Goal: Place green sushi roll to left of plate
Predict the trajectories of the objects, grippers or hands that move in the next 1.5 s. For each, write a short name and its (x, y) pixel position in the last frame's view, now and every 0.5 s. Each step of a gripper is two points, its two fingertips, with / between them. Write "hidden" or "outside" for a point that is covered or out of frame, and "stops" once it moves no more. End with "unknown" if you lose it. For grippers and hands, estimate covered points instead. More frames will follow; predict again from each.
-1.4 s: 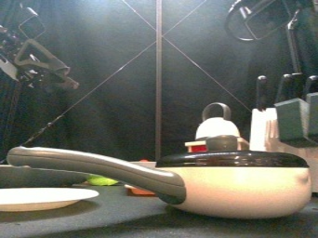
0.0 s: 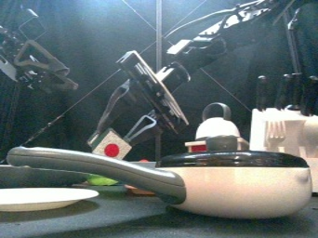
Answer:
green sushi roll: (110, 148) (121, 165) (112, 157) (109, 157)
right gripper: (90, 144)/(124, 143) (105, 160)/(132, 161) (96, 155)/(124, 152) (93, 155)/(121, 153)

